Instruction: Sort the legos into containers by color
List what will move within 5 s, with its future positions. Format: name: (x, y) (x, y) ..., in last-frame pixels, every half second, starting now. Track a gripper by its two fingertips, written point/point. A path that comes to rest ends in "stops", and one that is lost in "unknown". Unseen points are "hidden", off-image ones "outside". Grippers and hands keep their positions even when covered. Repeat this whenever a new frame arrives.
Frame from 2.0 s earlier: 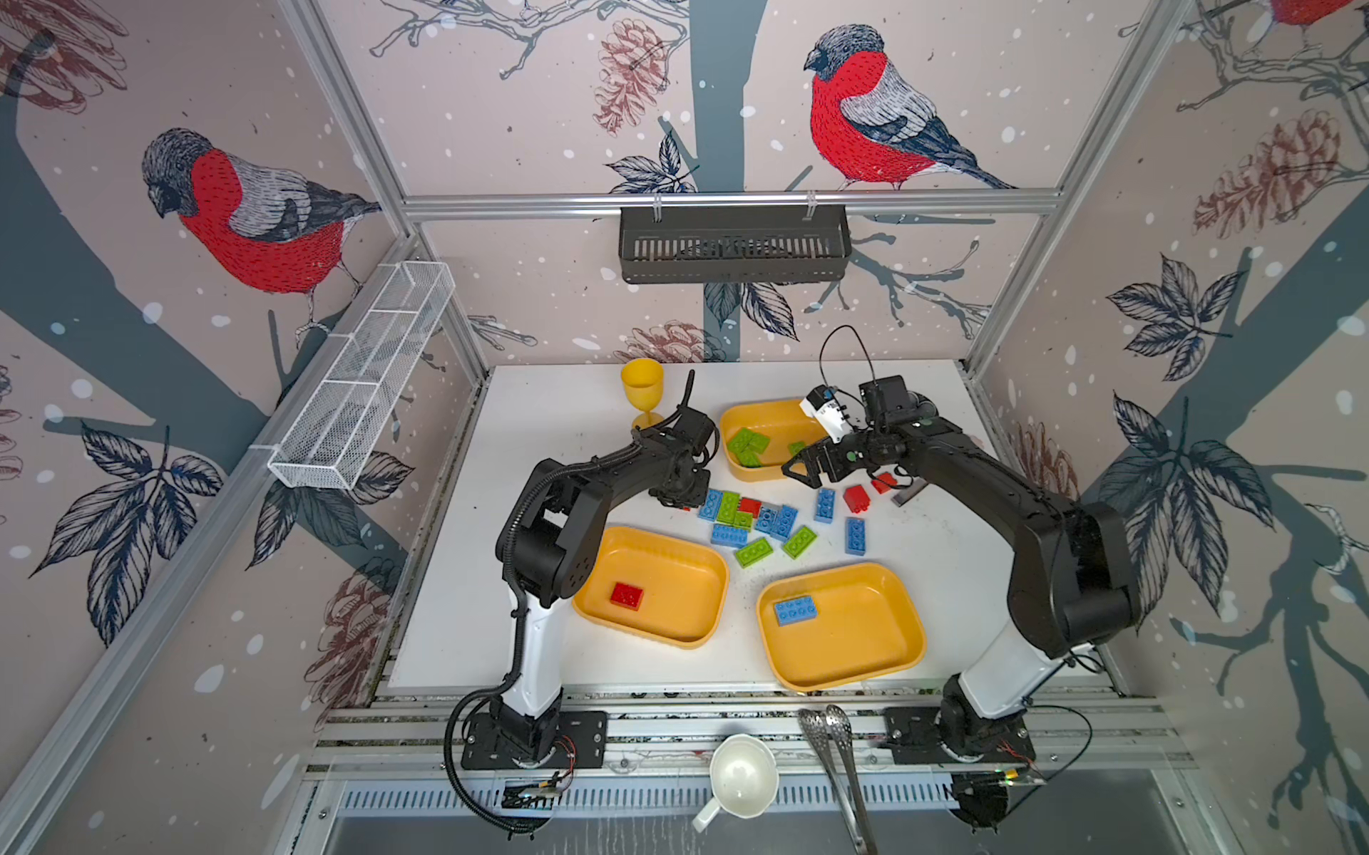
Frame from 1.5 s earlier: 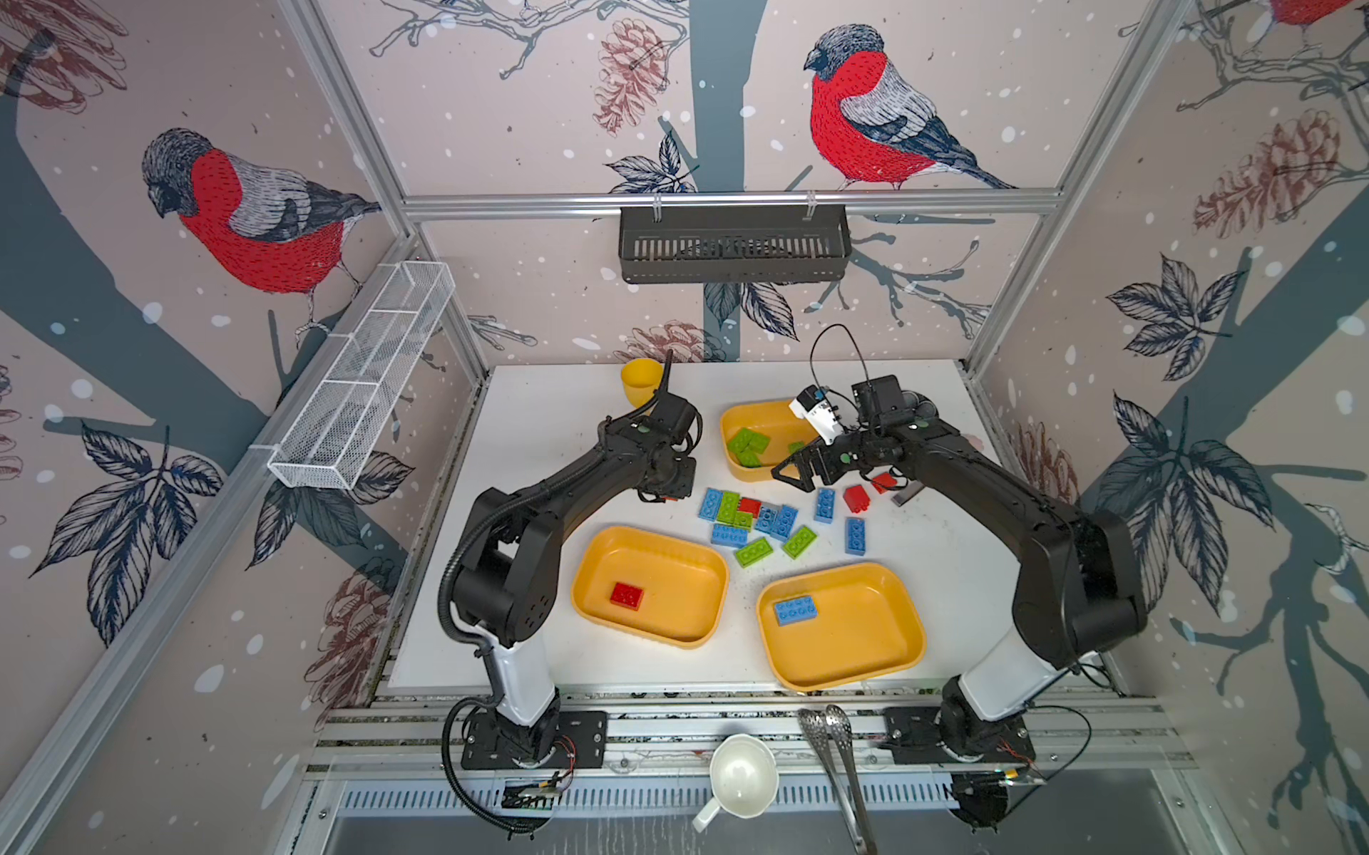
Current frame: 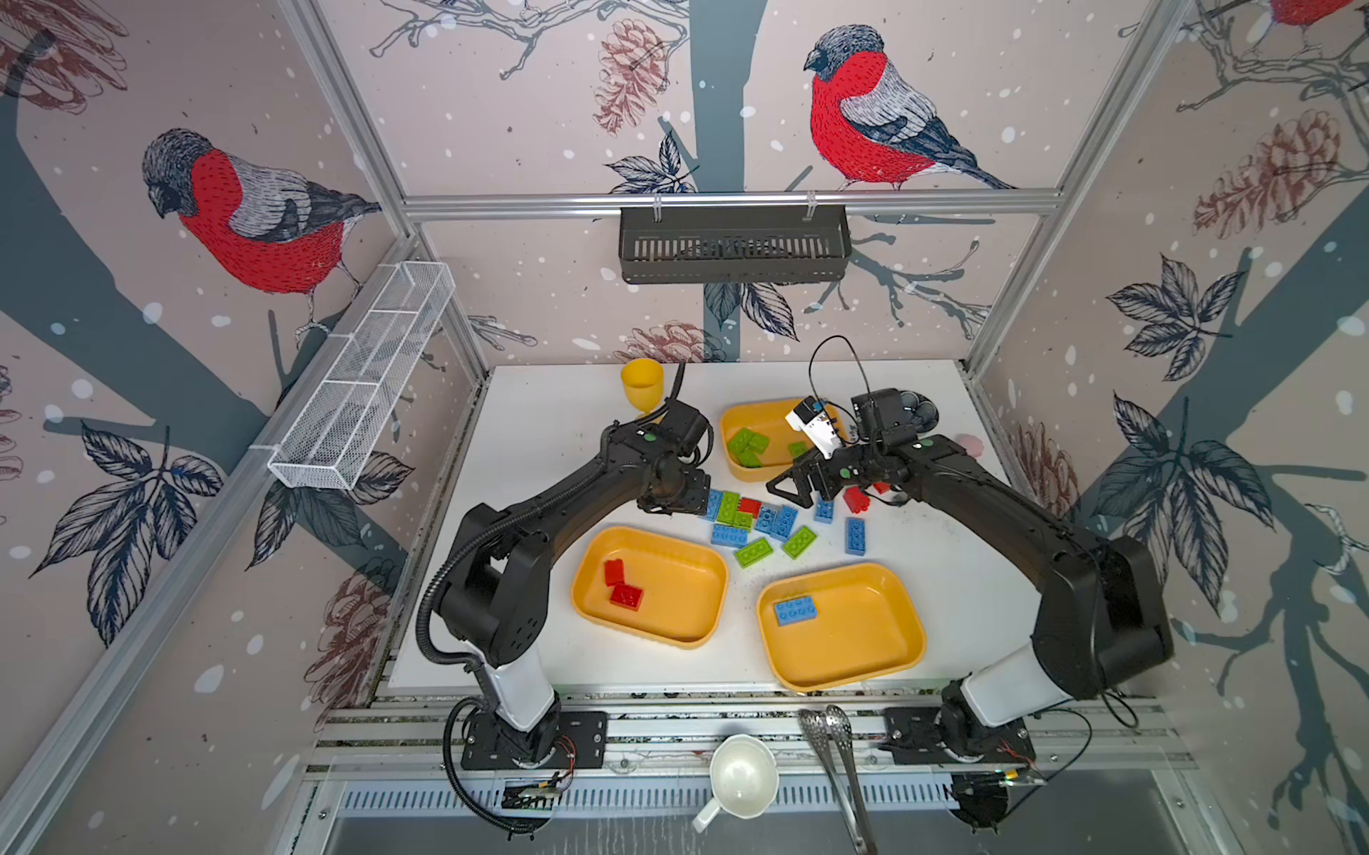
long blue lego brick: (710, 504) hidden hidden hidden hidden hidden hidden hidden (806, 654) stops
robot's left gripper: (664, 501)/(701, 504) (686, 508)/(717, 514) (683, 510)/(712, 517) (679, 501)/(708, 508) (689, 499)/(708, 504) (690, 486)/(705, 490) (743, 525)/(758, 532) (783, 588)/(796, 600) (791, 603)/(806, 625) (759, 539)/(783, 563) (709, 510)/(736, 532)
robot's right gripper: (769, 487)/(795, 464) (777, 489)/(805, 469) (780, 491)/(808, 471) (781, 490)/(809, 470) (783, 489)/(811, 469) (786, 488)/(814, 468) (802, 494)/(831, 476) (812, 495)/(843, 479) (818, 500)/(849, 485) (818, 492)/(849, 477) (810, 491)/(840, 475)

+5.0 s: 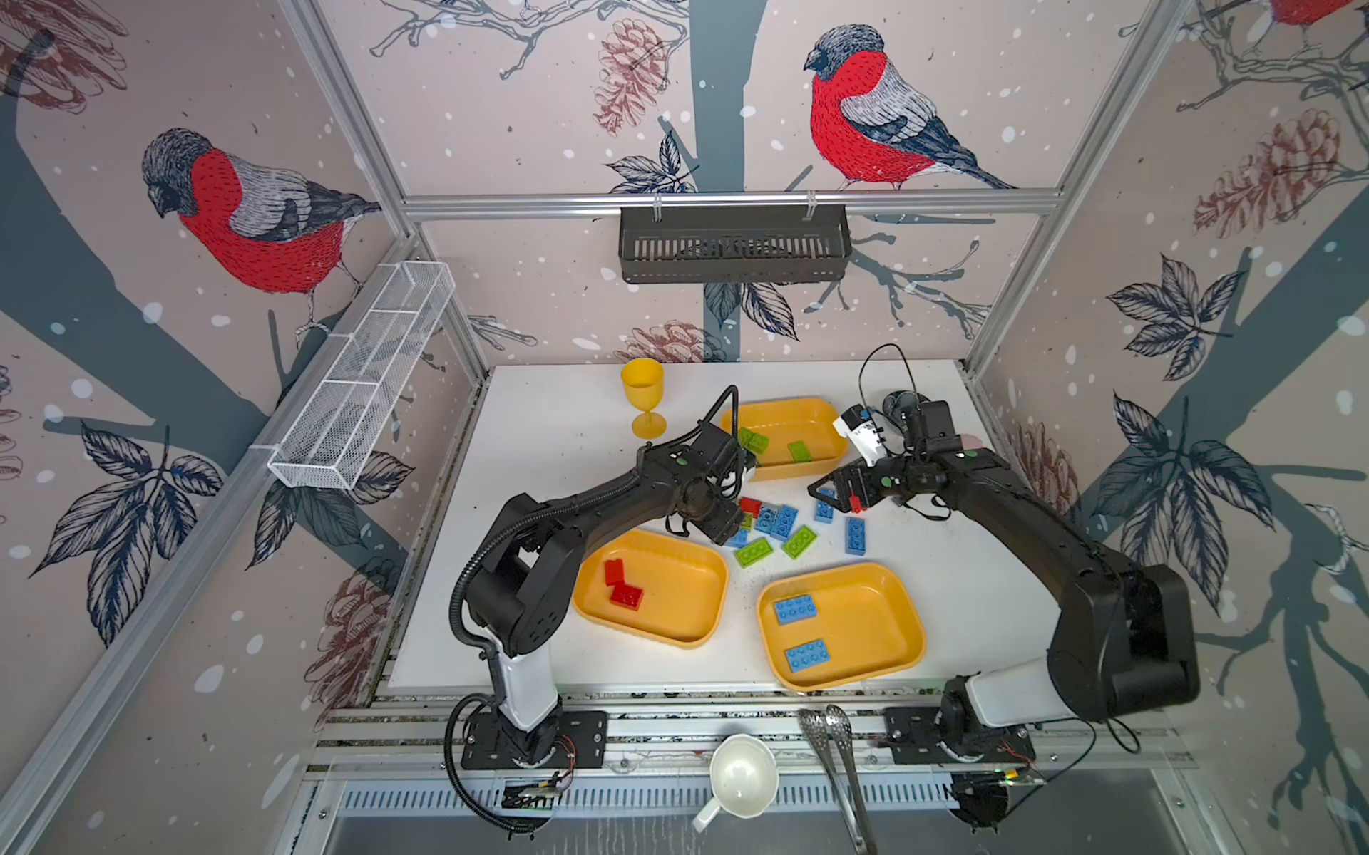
long green lego brick: hidden hidden (723, 507) (720, 505) (722, 506) hidden hidden hidden hidden (779, 455) (779, 455)
robot's left gripper: (709, 510)/(736, 532) (709, 498)/(735, 512) (698, 497)/(724, 511) (686, 488)/(711, 503) (699, 498)/(724, 512) (701, 501)/(718, 511) (708, 463)/(723, 470) (746, 431)/(760, 438) (752, 445)/(768, 459) (739, 454)/(758, 478) (722, 517)/(733, 543)

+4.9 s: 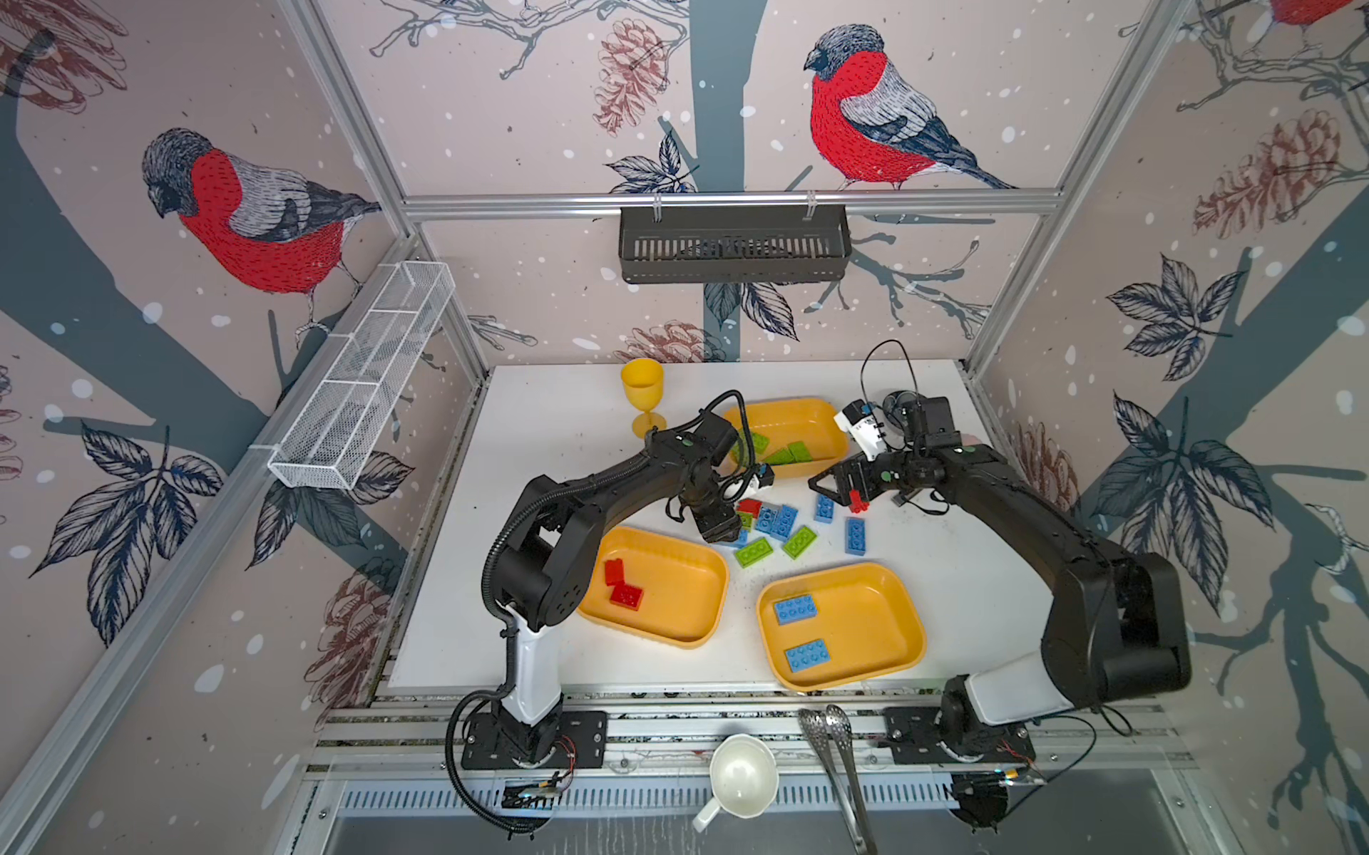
long blue lego brick: (729, 534) (729, 534) (729, 530) (733, 515) (752, 488) (787, 501) (817, 590) (802, 633) (796, 643) stops
robot's left gripper: (723, 512)/(735, 539) (727, 521)/(734, 545) (724, 521)/(729, 536) (724, 514)/(728, 530) (741, 465)/(749, 479) (783, 493)/(790, 508) (808, 582)/(815, 599) (801, 596)/(811, 619) (774, 519)/(792, 546) (736, 496)/(761, 512) (730, 503)/(754, 516)

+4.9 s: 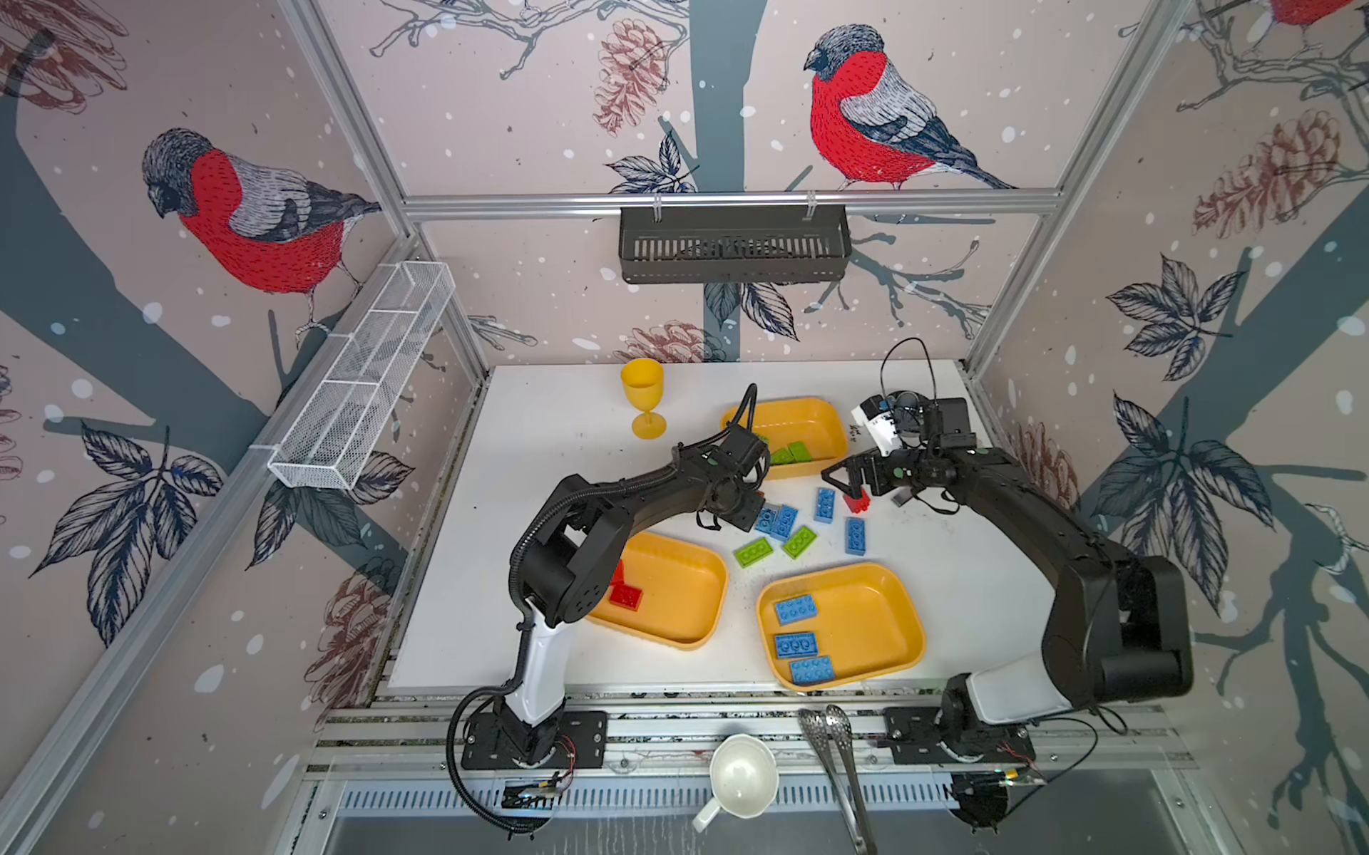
robot's left gripper: (730, 504)/(755, 517) (731, 502)/(750, 512) (732, 502)/(745, 510) (733, 465)/(747, 473) (747, 443)/(761, 450) (746, 447)/(769, 459) (734, 464)/(760, 477) (726, 486)/(756, 488) (729, 498)/(758, 496) (722, 496)/(750, 496) (705, 492)/(734, 493)

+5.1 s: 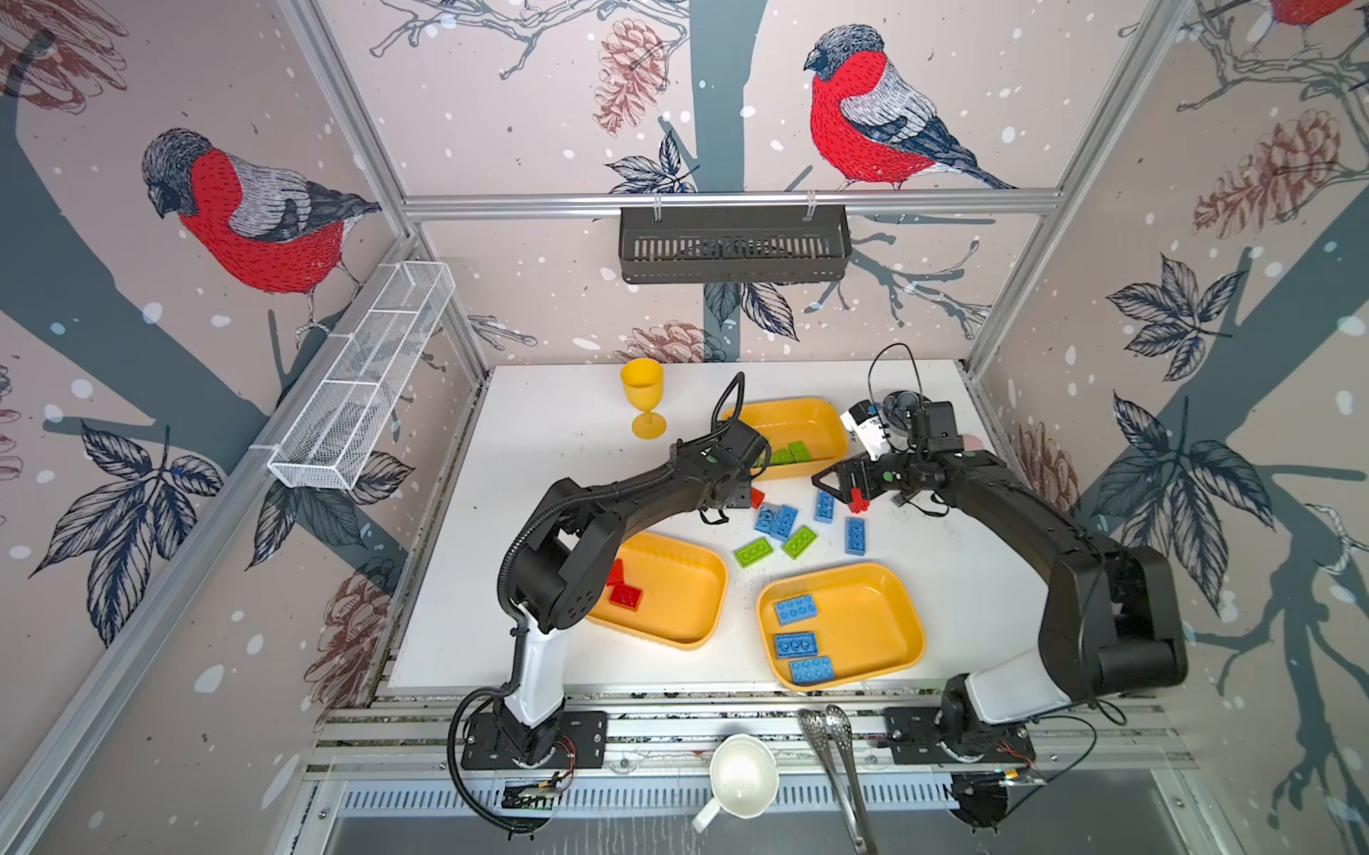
small red lego brick: (751, 496) hidden hidden hidden hidden hidden hidden (642, 573) stops
robot's left gripper: (710, 491)/(740, 491) (729, 498)/(763, 489) (733, 499)/(764, 486) (719, 508)/(745, 500) (709, 508)/(732, 505) (708, 494)/(724, 493) (651, 518)/(670, 517) (620, 557)/(655, 554) (616, 519)/(660, 514) stops
robot's right gripper: (813, 480)/(844, 467) (814, 483)/(844, 470) (813, 482)/(844, 469) (812, 479)/(843, 466) (809, 481)/(839, 468) (808, 482)/(839, 469) (794, 484)/(823, 468) (783, 492)/(810, 472) (759, 536)/(776, 494) (753, 565)/(757, 525) (752, 570)/(752, 538)

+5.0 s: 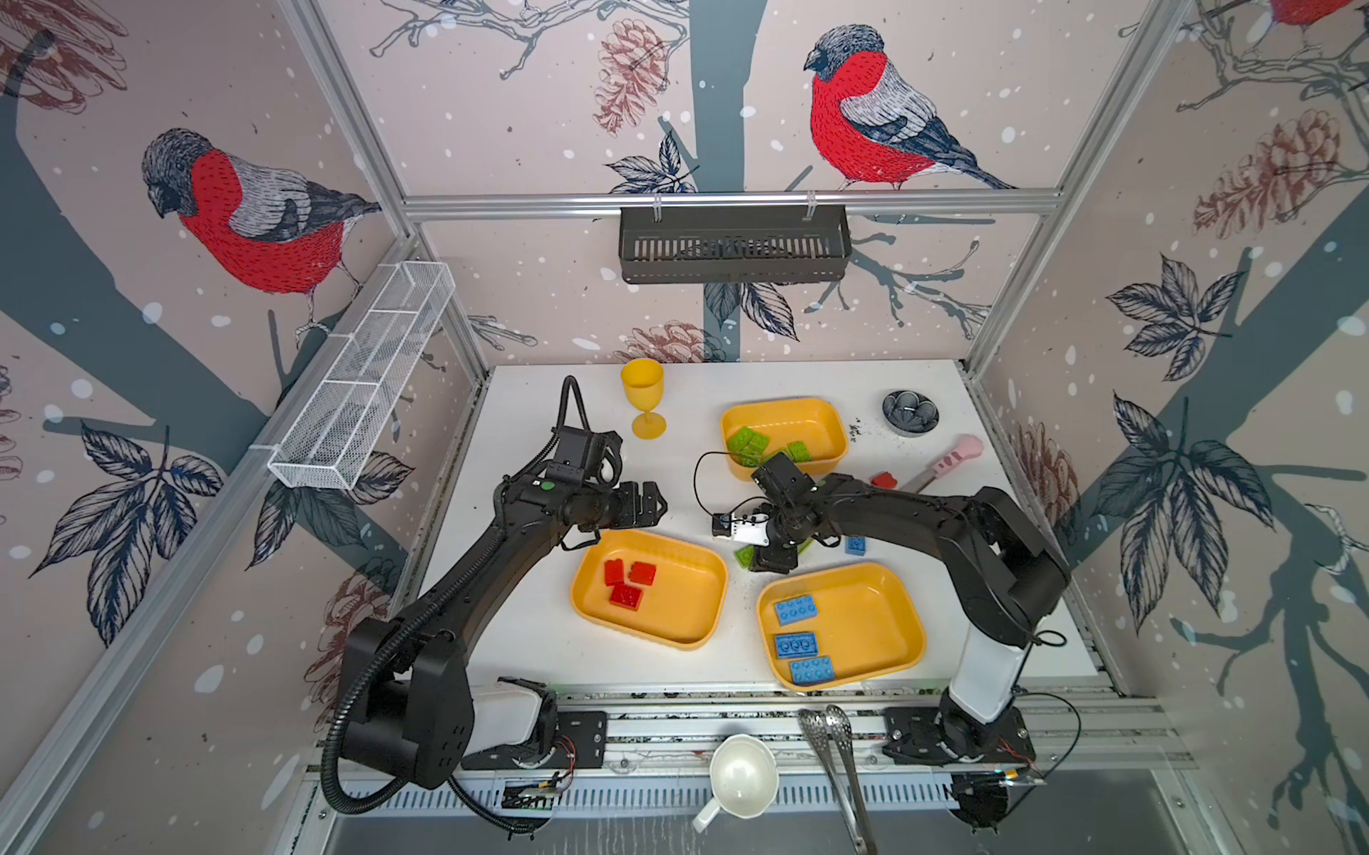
long green lego brick: (753, 551) (753, 554) (759, 483) (782, 446) (785, 432) stops
robot's left gripper: (618, 512)/(665, 507) (617, 515)/(663, 510) (625, 505)/(670, 499) (643, 485)/(684, 478) (645, 480)/(685, 472) (644, 481)/(683, 472) stops
robot's right gripper: (752, 570)/(752, 538) (749, 566)/(749, 550) (754, 493)/(758, 478) (777, 431)/(785, 418) (772, 434)/(784, 409) (760, 449)/(786, 424) (752, 496)/(791, 491) (746, 517)/(776, 516) (741, 515)/(768, 512) (750, 516)/(769, 513) (757, 507)/(773, 504)

